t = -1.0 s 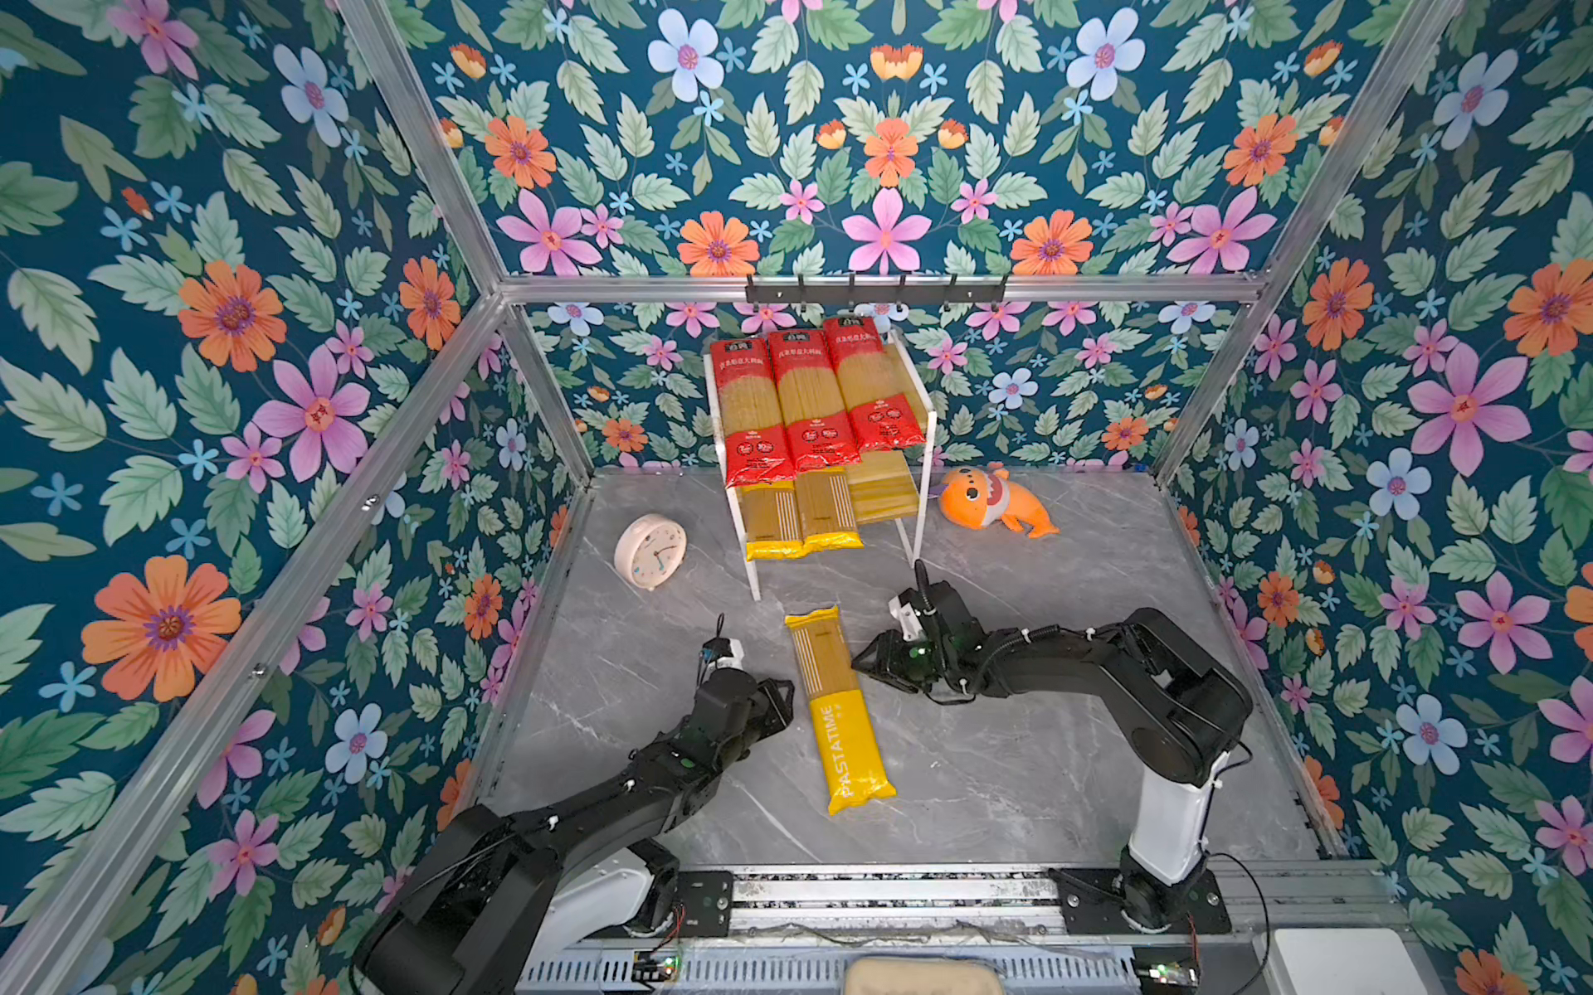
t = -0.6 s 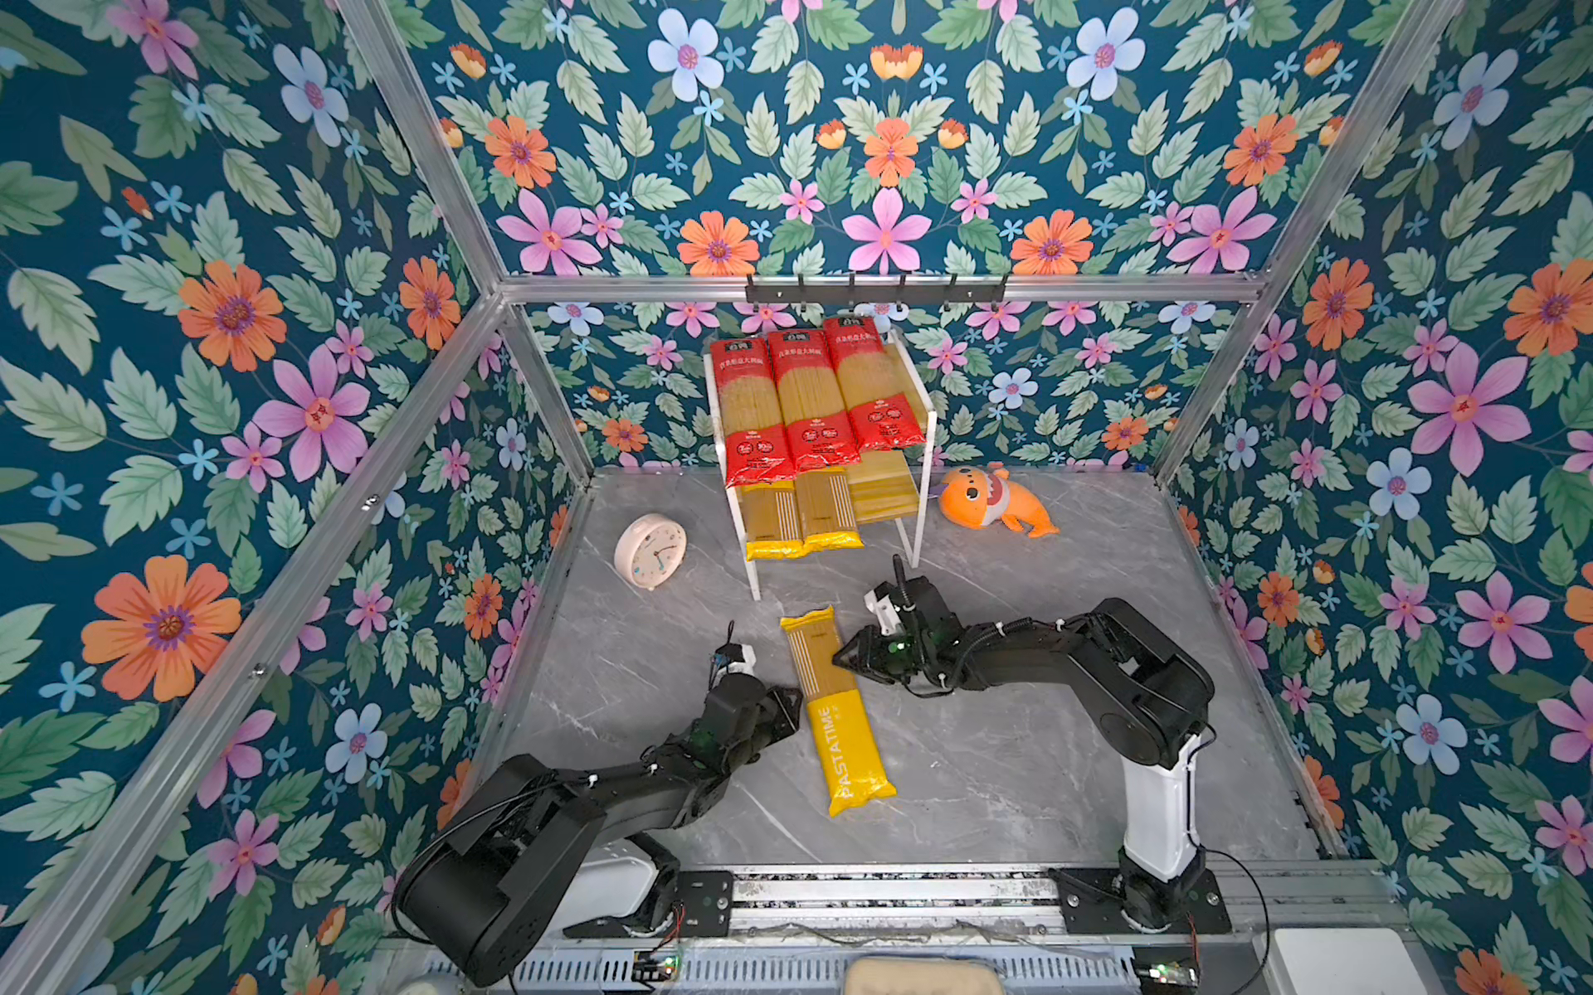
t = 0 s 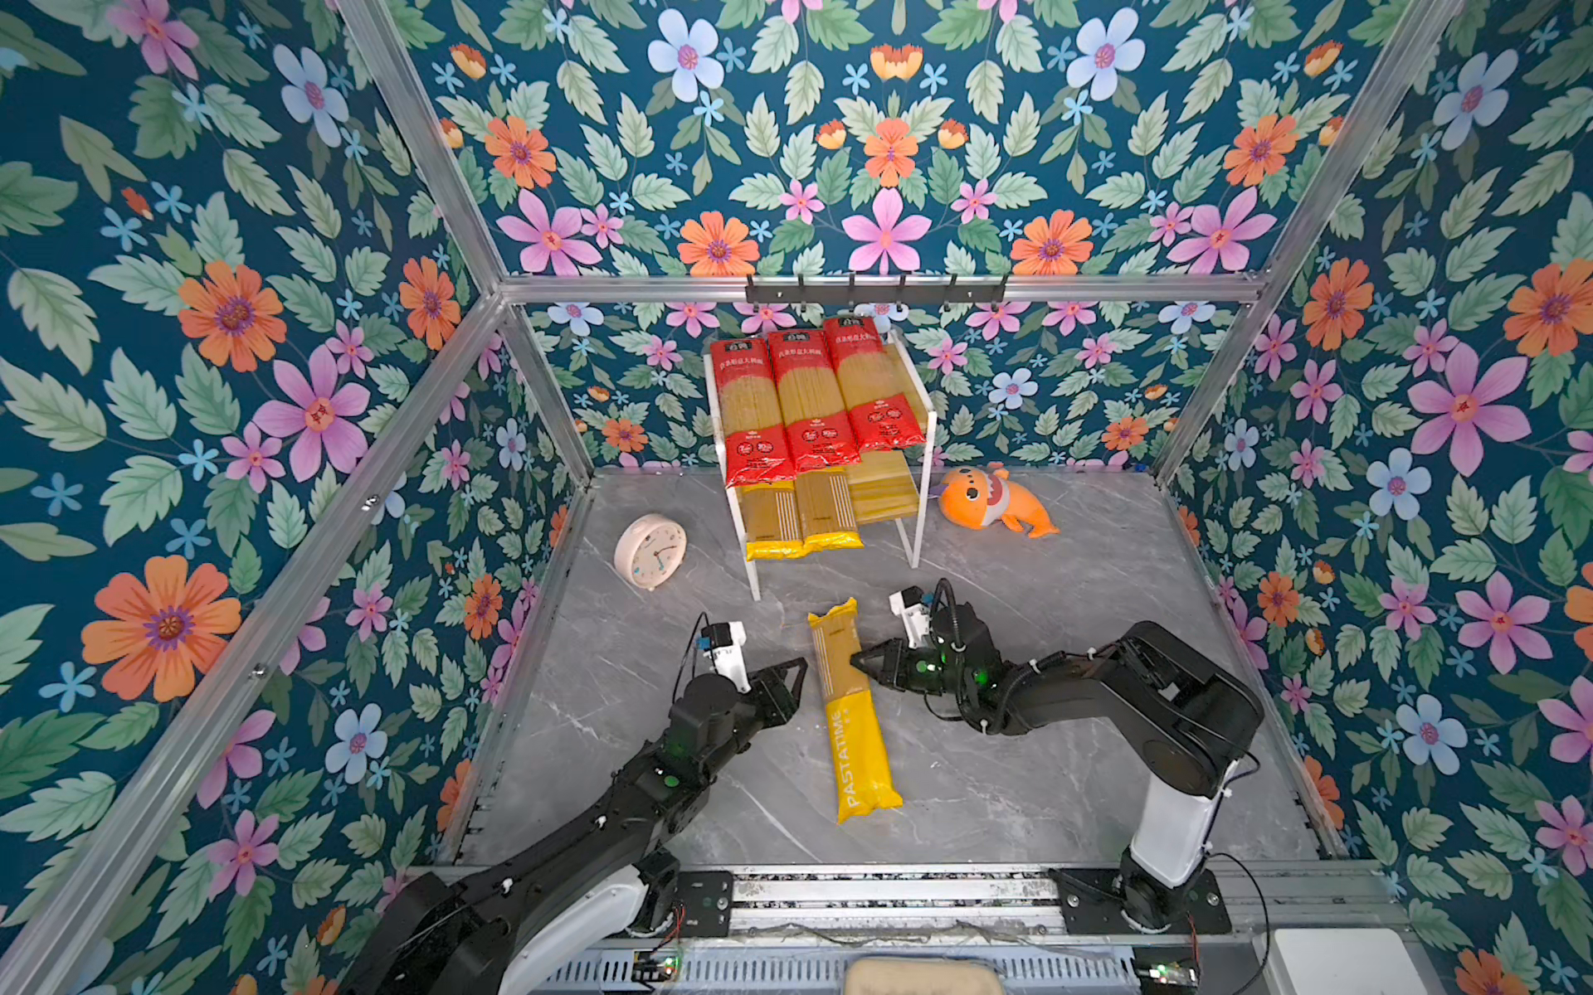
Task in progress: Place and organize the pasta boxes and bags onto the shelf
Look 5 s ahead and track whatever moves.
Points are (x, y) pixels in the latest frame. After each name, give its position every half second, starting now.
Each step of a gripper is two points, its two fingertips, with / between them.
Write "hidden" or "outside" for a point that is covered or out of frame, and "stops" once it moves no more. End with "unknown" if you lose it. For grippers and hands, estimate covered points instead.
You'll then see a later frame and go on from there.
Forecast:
yellow spaghetti bag: (851, 709) (843, 660) (834, 612) (832, 618) (832, 620) (835, 609) (835, 596) (854, 560) (879, 516) (888, 483) (871, 460)
robot's left gripper: (786, 669)/(805, 664) (795, 663)/(821, 670) (820, 641)/(847, 666) (847, 634)/(859, 651) (849, 642)/(857, 651) (851, 626)/(857, 632) (860, 616)/(866, 618) (868, 612)/(878, 613) (871, 592)/(887, 595) (837, 622)/(858, 626) (814, 643)/(839, 646)
robot's right gripper: (852, 659)/(853, 660) (857, 612)/(857, 612) (840, 582)/(840, 582) (843, 592)/(843, 591) (855, 604)/(856, 592) (887, 674)/(899, 662) (887, 668)/(890, 664) (902, 663)/(903, 662) (910, 596)/(912, 596) (909, 542)/(911, 544) (889, 515)/(890, 518)

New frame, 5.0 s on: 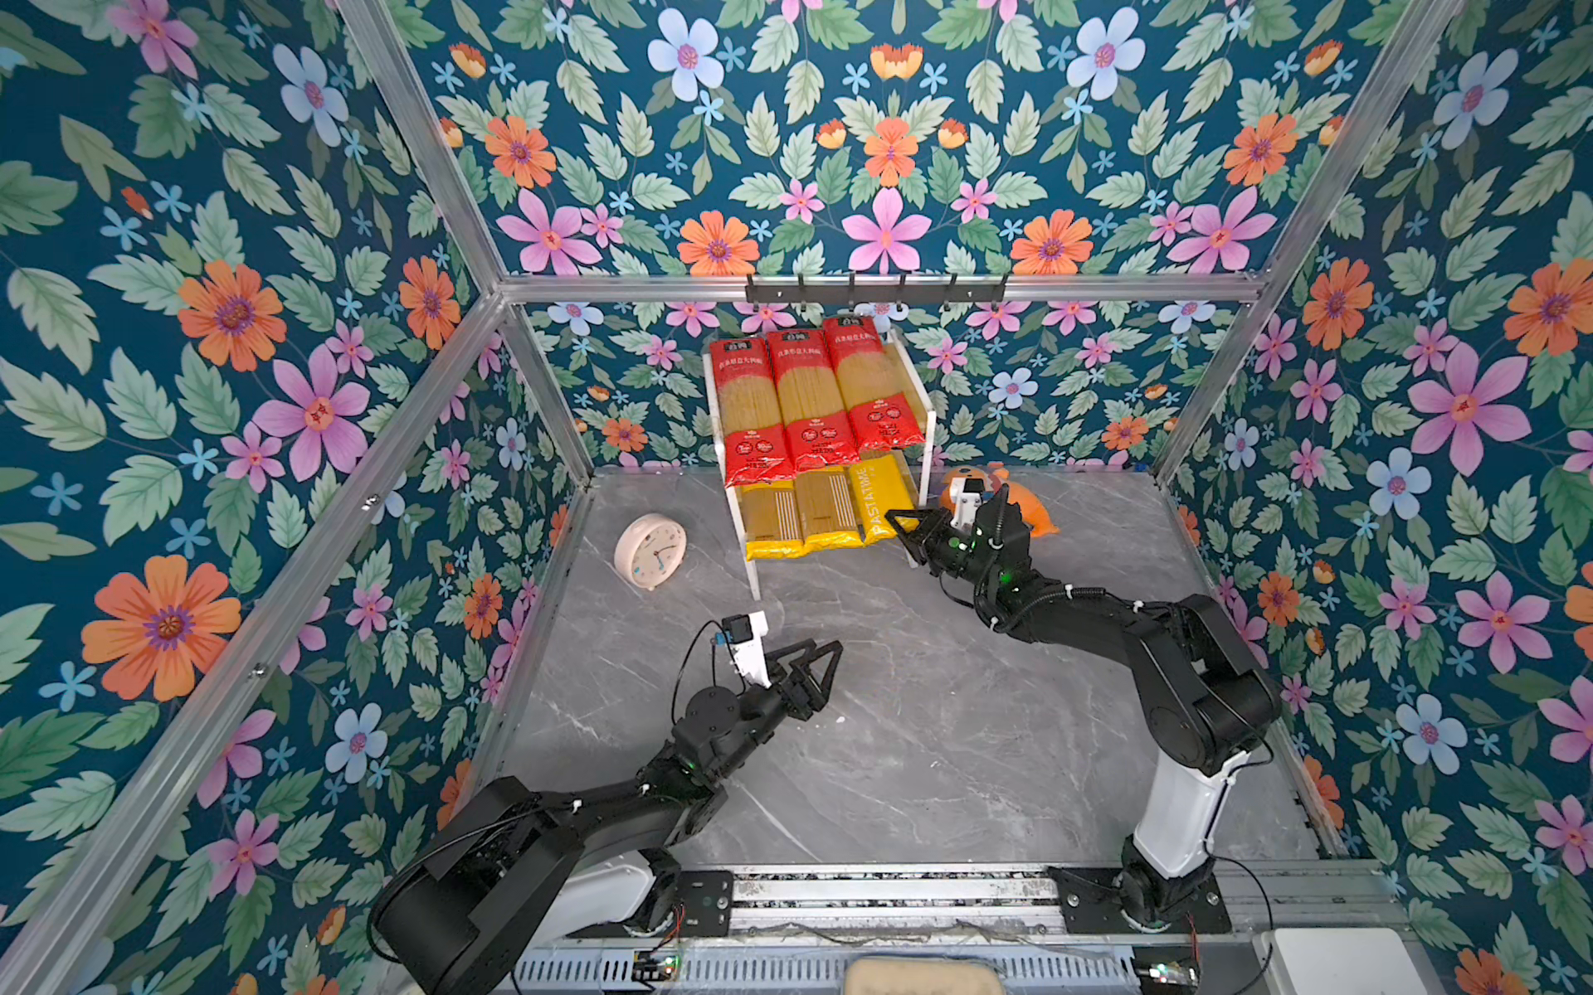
robot's left gripper: (814, 643)/(839, 646) (814, 647)/(840, 649) (813, 648)/(840, 651) (811, 649)/(838, 652) (790, 638)/(822, 643) (702, 626)/(751, 622) (608, 653)/(657, 639) (609, 625)/(657, 613) (633, 609)/(679, 601) (623, 606)/(678, 596) (618, 609)/(679, 596)
robot's right gripper: (889, 515)/(890, 518) (893, 518)/(898, 532) (890, 520)/(890, 523) (889, 521)/(892, 528) (902, 547)/(908, 559) (986, 582)/(1004, 593) (1089, 588)/(1129, 601) (1104, 602)/(1145, 614) (1110, 608)/(1152, 624) (1083, 613)/(1125, 623) (1075, 608)/(1126, 618)

